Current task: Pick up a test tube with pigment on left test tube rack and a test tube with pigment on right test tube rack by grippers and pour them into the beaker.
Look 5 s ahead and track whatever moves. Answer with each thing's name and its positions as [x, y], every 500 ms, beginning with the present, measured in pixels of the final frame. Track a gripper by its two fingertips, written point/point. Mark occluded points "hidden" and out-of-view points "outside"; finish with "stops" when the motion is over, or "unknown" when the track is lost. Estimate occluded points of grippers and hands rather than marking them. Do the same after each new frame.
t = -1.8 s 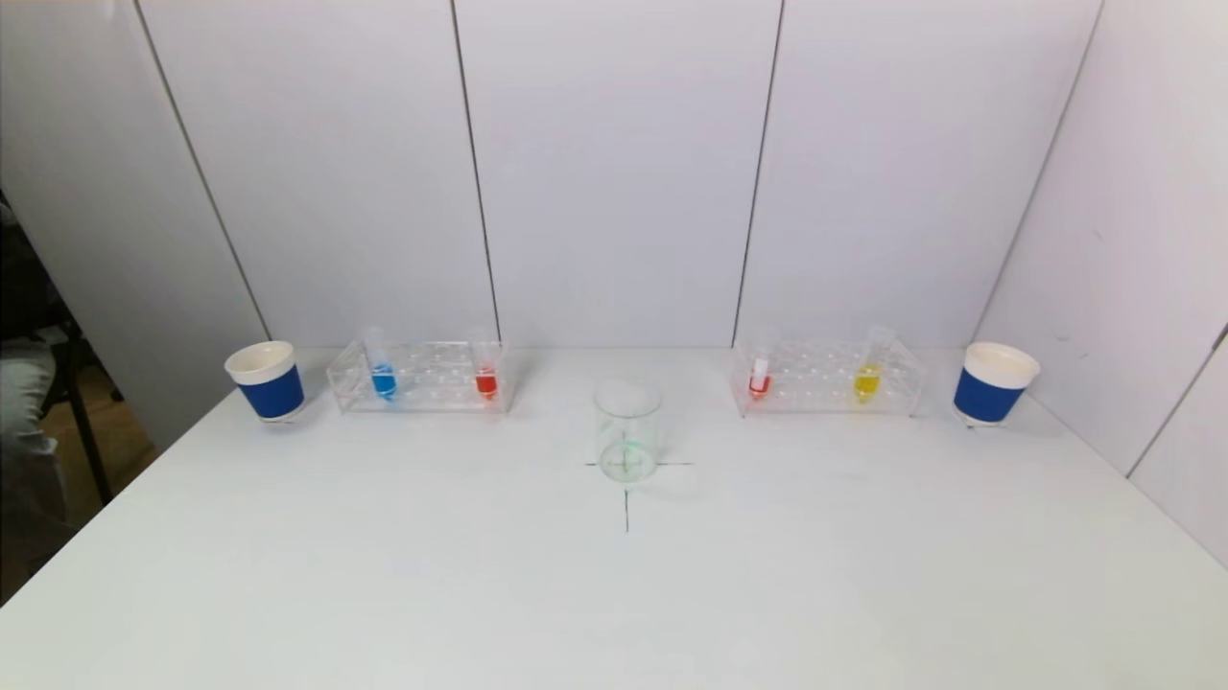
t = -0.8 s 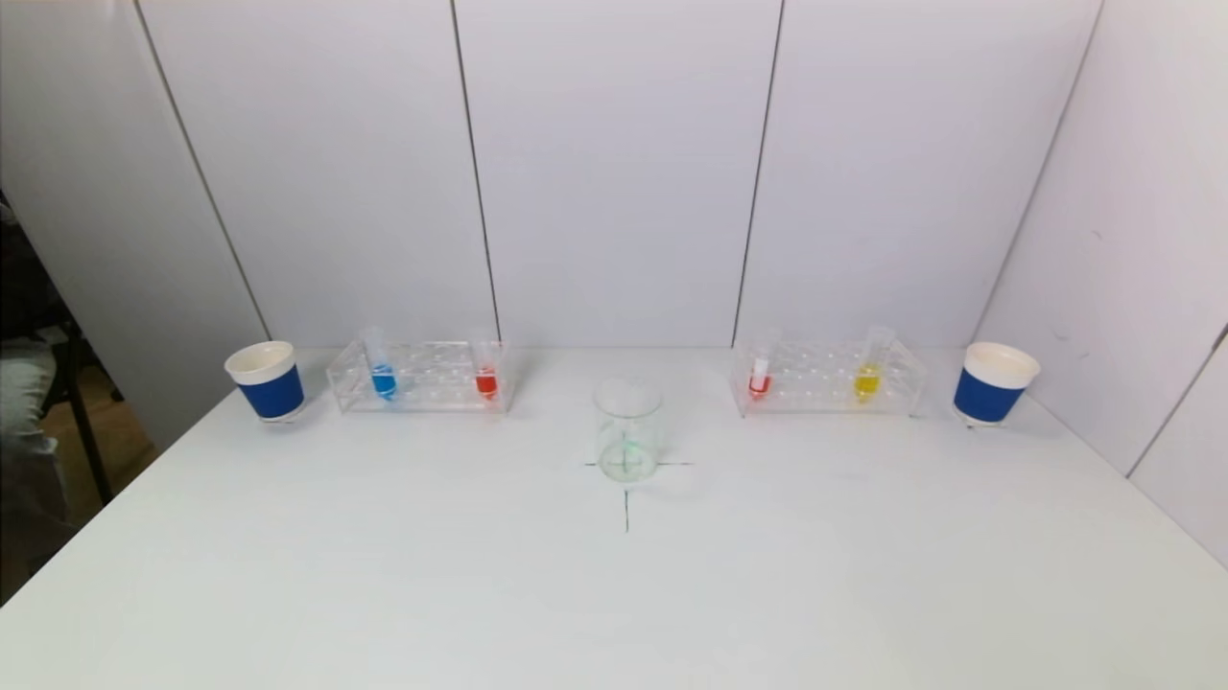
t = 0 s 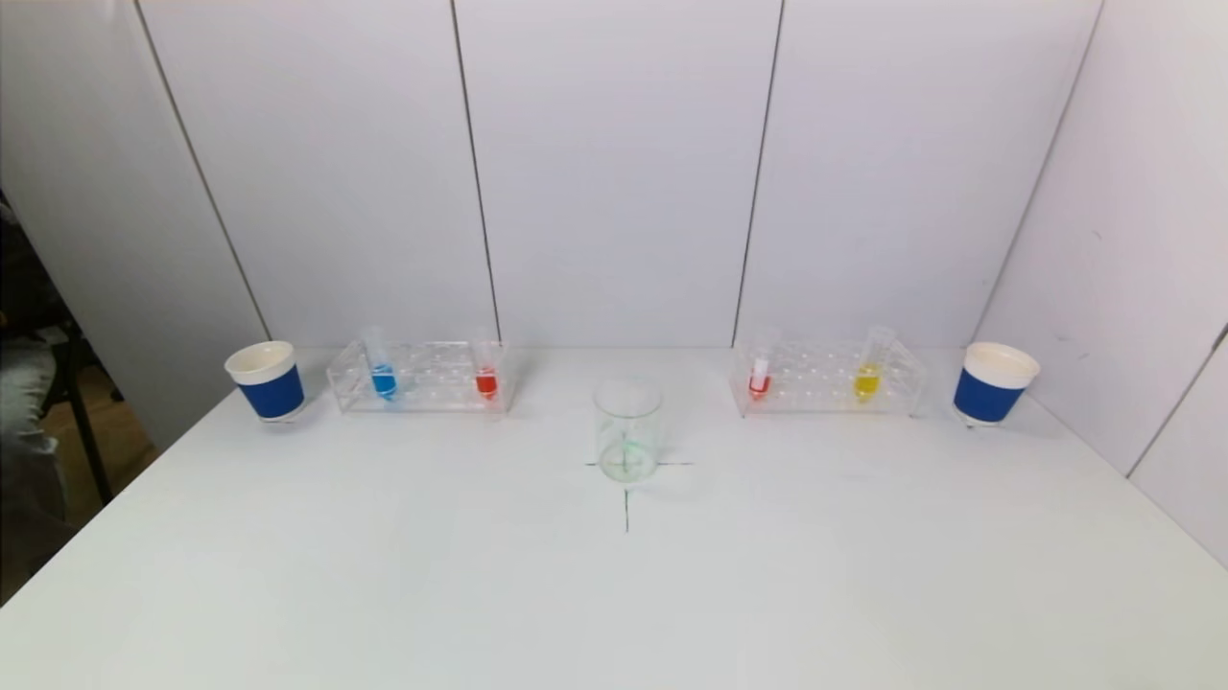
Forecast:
robot's left gripper: outside outside/[124, 370] [157, 352]/[272, 349] [246, 356]/[339, 352] [292, 372]/[373, 368] [304, 376]/[381, 372] [313, 364]/[388, 360] [316, 351]/[390, 348] [319, 341]/[391, 339] [325, 334]/[396, 332] [329, 336]/[399, 335]

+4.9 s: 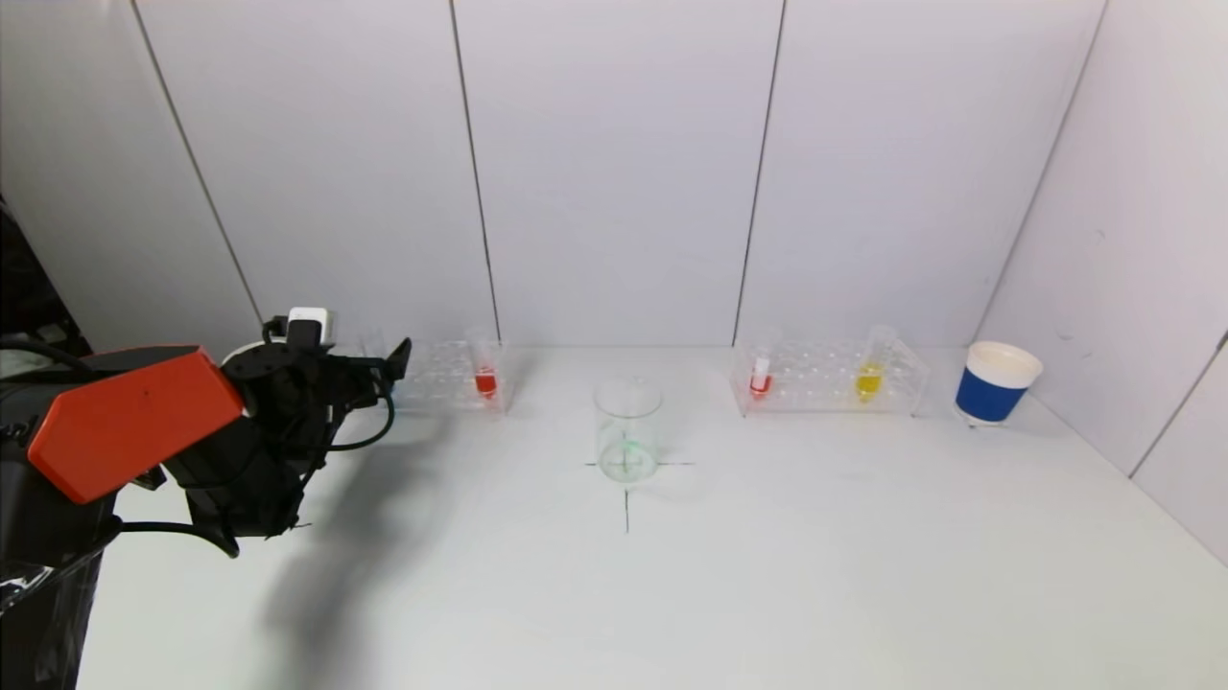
test tube with blue pigment: [380, 366] [380, 366] [380, 366] [380, 366] [379, 366] [378, 366] [375, 359] [368, 345] [362, 325] [371, 293] [379, 261]
robot's left gripper: [329, 335]/[399, 335] [330, 337]/[400, 337] [331, 336]/[401, 336] [334, 336]/[398, 336] [359, 335]/[376, 335] [359, 334]/[375, 335] [357, 329]/[372, 329] [349, 312]/[365, 312] [340, 291]/[357, 291] [327, 255]/[344, 255] [329, 219]/[347, 219]

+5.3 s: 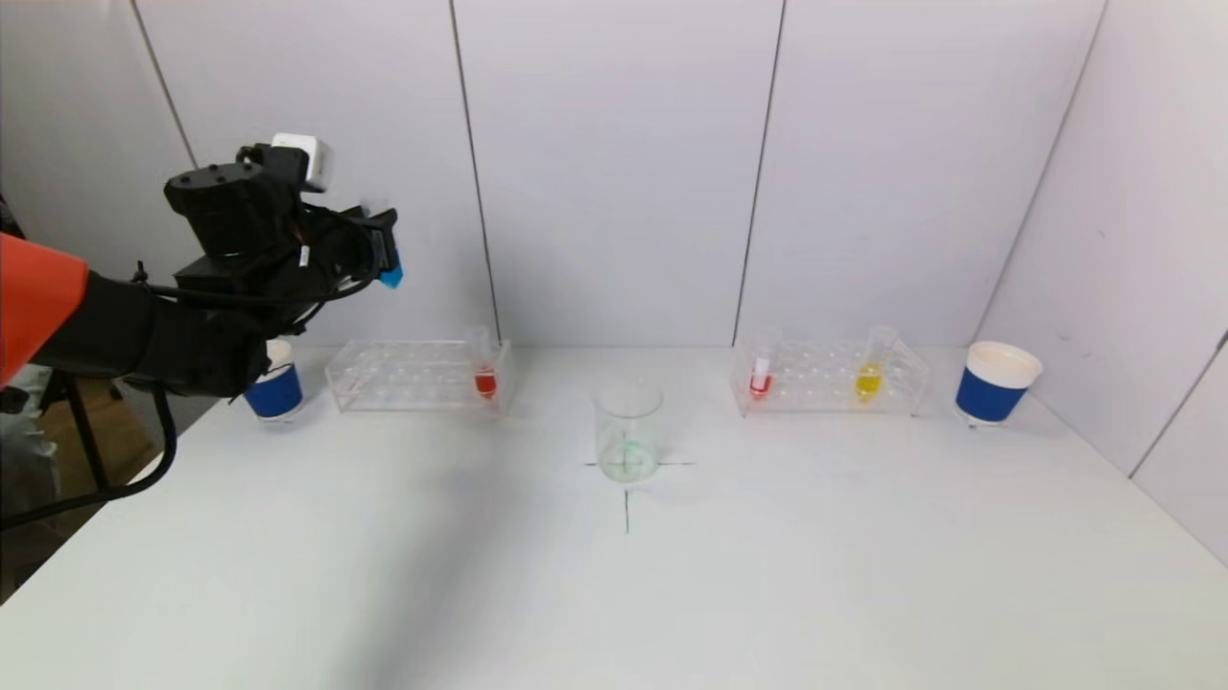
test tube with blue pigment: [384, 243] [472, 253] [521, 262] [557, 285] [572, 300] [586, 315] [597, 327] [597, 329] [597, 332] [599, 322] [599, 320]
robot's left gripper: [365, 200]/[383, 201] [461, 208]/[478, 212] [516, 214]/[530, 221] [564, 244]/[575, 257] [598, 282]/[605, 299] [609, 300]/[613, 319] stops

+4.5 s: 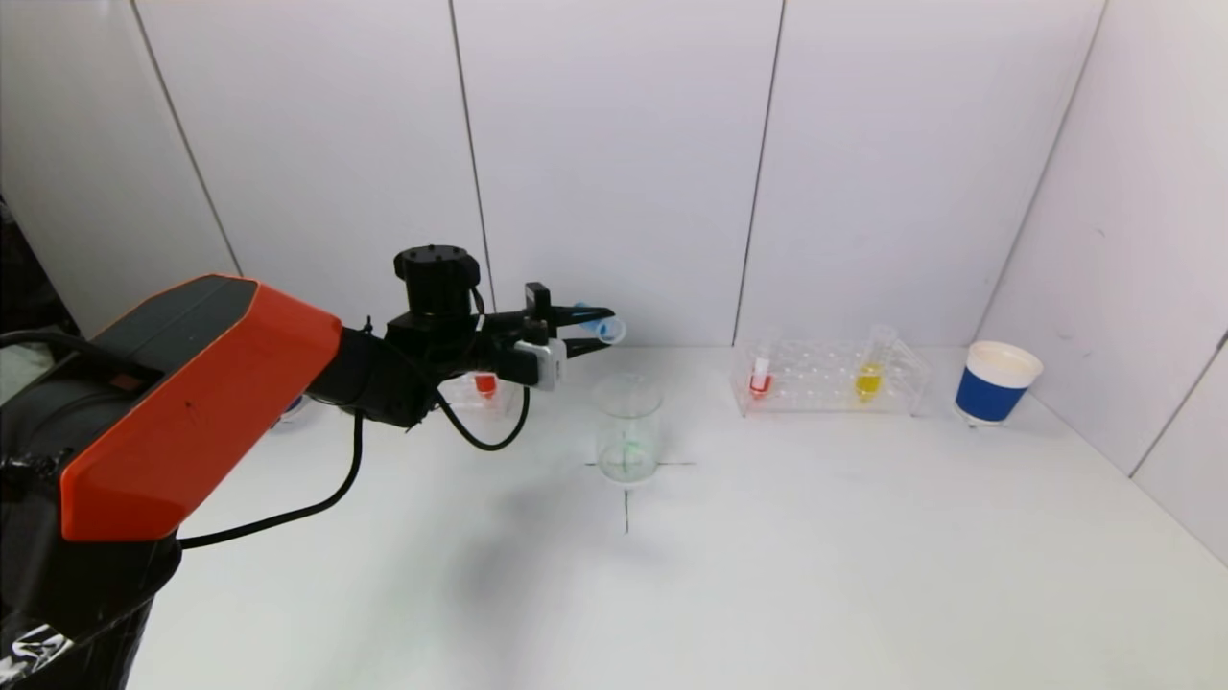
test tube with blue pigment: [599, 322] [599, 320] [599, 316] [599, 316] [608, 316] [607, 313] [603, 312] [576, 300] [517, 255] [446, 201] [359, 176]
robot's left gripper: [610, 307]/[611, 325] [612, 308]/[612, 325] [611, 305]/[610, 321] [612, 306]/[610, 321] [620, 309]/[618, 323] [620, 307]/[617, 321] [617, 305]/[615, 320] [585, 281]/[585, 298] [526, 221]/[534, 239] [447, 171]/[463, 186] [343, 118]/[366, 131]

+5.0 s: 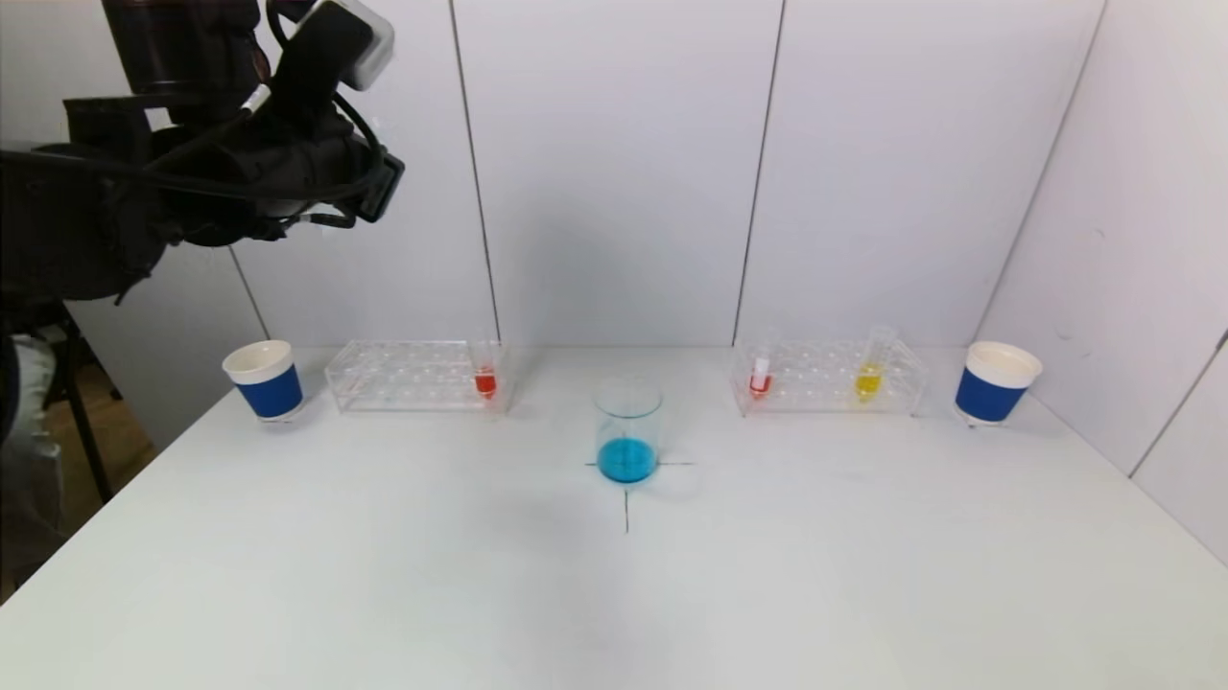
test tube with blue pigment: [359, 176] [228, 194] [159, 238] [163, 254] [177, 268] [202, 284] [232, 297] [244, 311] [249, 320] [251, 326] [253, 334]
robot's left gripper: [343, 118]/[366, 131] [214, 113]/[244, 119] [132, 166]/[162, 167] [130, 202]/[157, 201] [140, 231]/[163, 229] [180, 251]/[200, 249] [218, 263]/[237, 262] [227, 281]/[245, 280] [230, 287]/[248, 286] [230, 291]/[248, 289] [233, 301]/[251, 300]

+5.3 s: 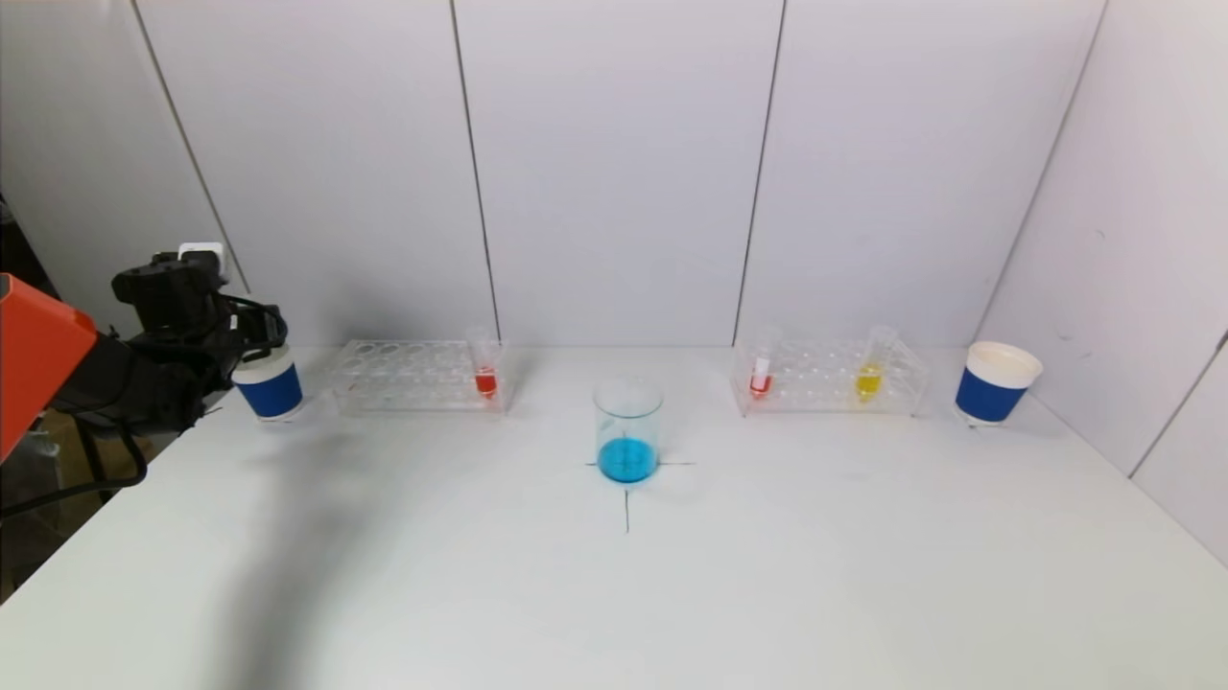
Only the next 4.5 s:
test tube with blue pigment: [255, 339] [255, 341] [262, 356] [269, 368] stops
robot's left gripper: [234, 304]/[252, 302] [237, 305]/[254, 303] [226, 304]/[263, 301] [202, 306]/[283, 298] [197, 292]/[280, 285] [177, 266]/[272, 263] [101, 299]/[225, 298] [10, 429]/[160, 428] outside/[100, 604] outside/[84, 680]

